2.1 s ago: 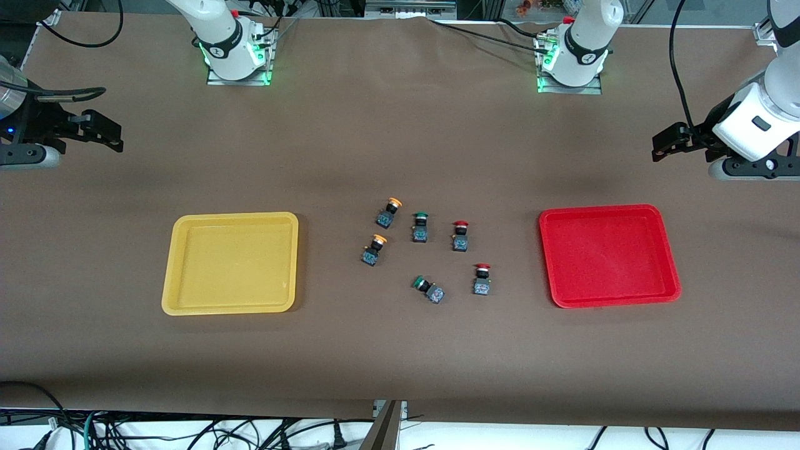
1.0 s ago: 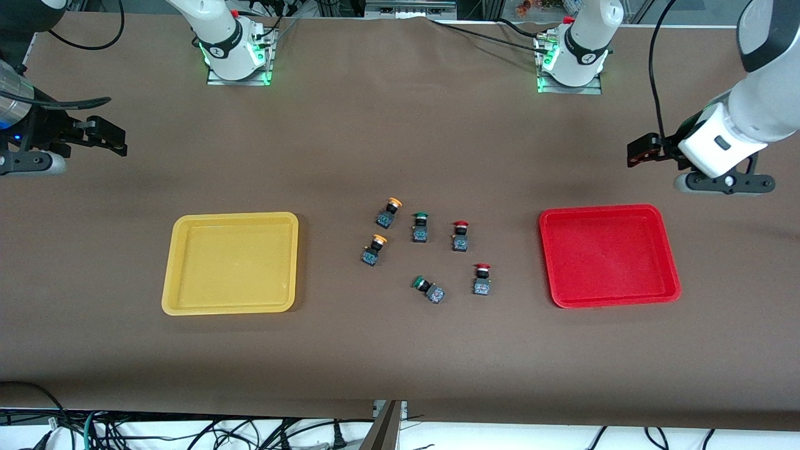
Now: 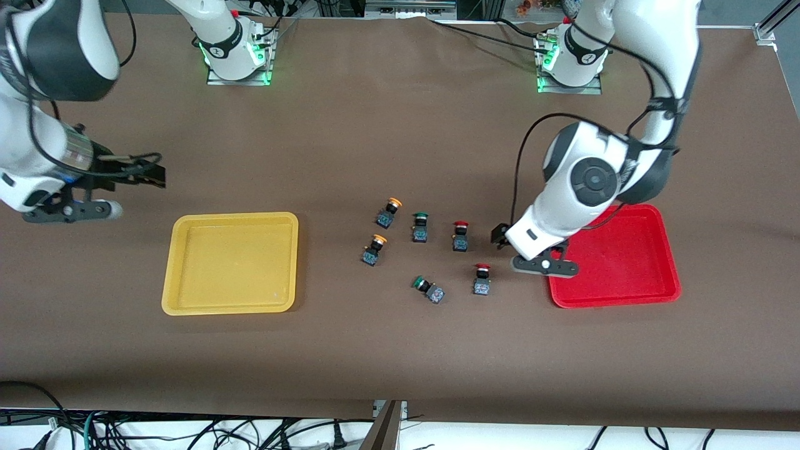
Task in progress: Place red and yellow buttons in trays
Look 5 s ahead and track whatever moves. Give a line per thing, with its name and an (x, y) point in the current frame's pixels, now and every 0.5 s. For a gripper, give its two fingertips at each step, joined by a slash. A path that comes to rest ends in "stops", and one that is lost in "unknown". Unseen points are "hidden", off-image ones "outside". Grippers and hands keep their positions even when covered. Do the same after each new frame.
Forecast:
yellow push button: (374, 250) (374, 250) (374, 250) (374, 250) (374, 250) (374, 250) (360, 258) (281, 267) (219, 270) (199, 270) (202, 270)
red push button: (481, 279) (481, 279) (481, 280) (481, 281) hidden hidden hidden hidden hidden (594, 267) (594, 267)
robot's left gripper: (501, 244)/(539, 249) (463, 265)/(497, 269) (459, 279)/(492, 285) (462, 279)/(495, 287) (477, 287)/(492, 291) (515, 267)/(530, 272) (589, 265)/(603, 273) (580, 263)/(605, 279) (507, 252)/(540, 266) (450, 235)/(483, 239) (446, 235)/(472, 238)
robot's right gripper: (114, 186)/(160, 183) (197, 233)/(237, 236) (263, 250)/(297, 260) (325, 249)/(354, 263) (351, 252)/(379, 266) (359, 255)/(382, 267) (356, 267)/(369, 273) (274, 277)/(289, 281) (204, 279)/(219, 281) (192, 279)/(206, 281) (185, 280)/(212, 283)

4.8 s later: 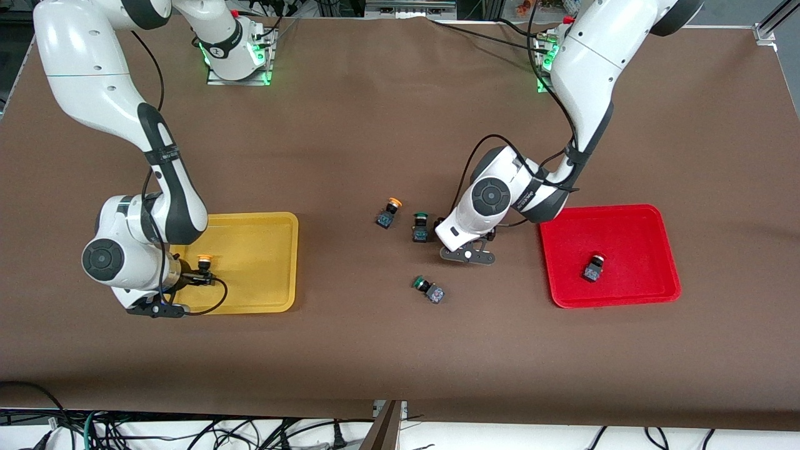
yellow push button: (389, 212) (389, 212) (389, 212) (389, 212) (389, 212) hidden hidden hidden (274, 266) (266, 266) (261, 266)
robot's left gripper: (444, 232)/(476, 236) (454, 238)/(468, 240) (530, 238)/(546, 244) (621, 256)/(634, 266) (629, 264)/(646, 278) (628, 250)/(662, 274) (632, 198)/(677, 212) (666, 182)/(719, 185) (666, 161)/(714, 162) stops
robot's right gripper: (190, 279)/(209, 281) (194, 280)/(228, 284) (254, 267)/(287, 276) (334, 243)/(364, 257) (360, 227)/(389, 242) (371, 215)/(400, 228) (380, 218)/(394, 224) (345, 244)/(358, 249) (269, 271)/(284, 273) (251, 269)/(266, 270) (221, 278)/(256, 281)

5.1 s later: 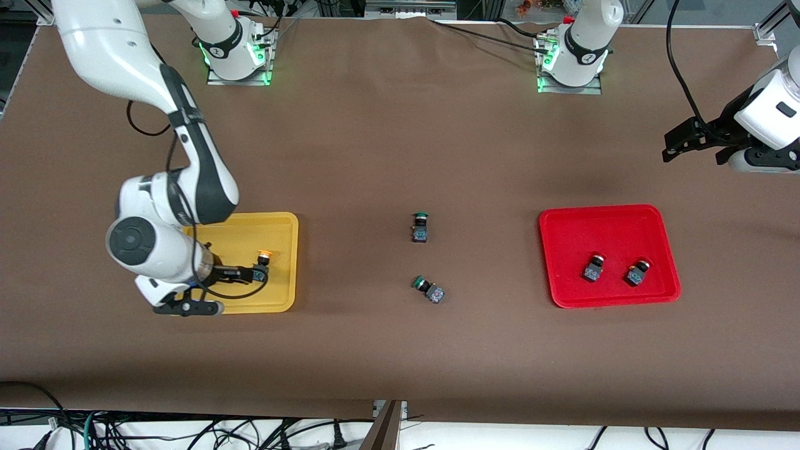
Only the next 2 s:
robot's right gripper: (209, 279)/(245, 281) (153, 258)/(195, 256) (101, 212)/(151, 210) (85, 168)/(138, 167) (77, 154)/(130, 154)

